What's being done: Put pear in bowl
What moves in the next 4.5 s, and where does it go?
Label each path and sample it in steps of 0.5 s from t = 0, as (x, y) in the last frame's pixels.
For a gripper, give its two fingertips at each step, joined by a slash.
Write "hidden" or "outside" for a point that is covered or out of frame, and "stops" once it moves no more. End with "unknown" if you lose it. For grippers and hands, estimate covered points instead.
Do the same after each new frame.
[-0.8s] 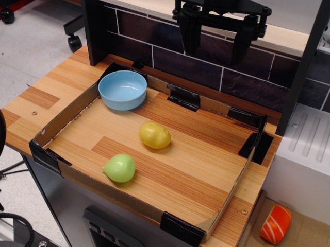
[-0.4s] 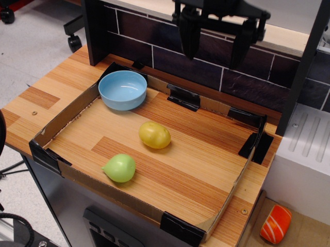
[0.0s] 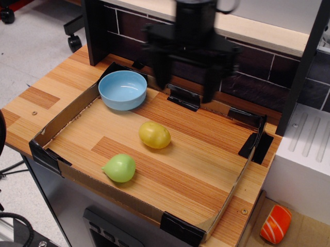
green pear: (120, 168) (120, 168) (120, 168) (120, 168) (120, 168) (116, 167) (106, 139) (105, 96) (119, 72) (127, 83)
black robot gripper: (162, 89)/(207, 102) (110, 119)/(156, 131) (86, 146)/(129, 158) (88, 155)/(129, 169) (95, 169)/(134, 184) (97, 174)/(128, 188) (88, 149)/(120, 160) (89, 109)/(121, 116) (104, 86)/(134, 90) (106, 84)/(138, 89)

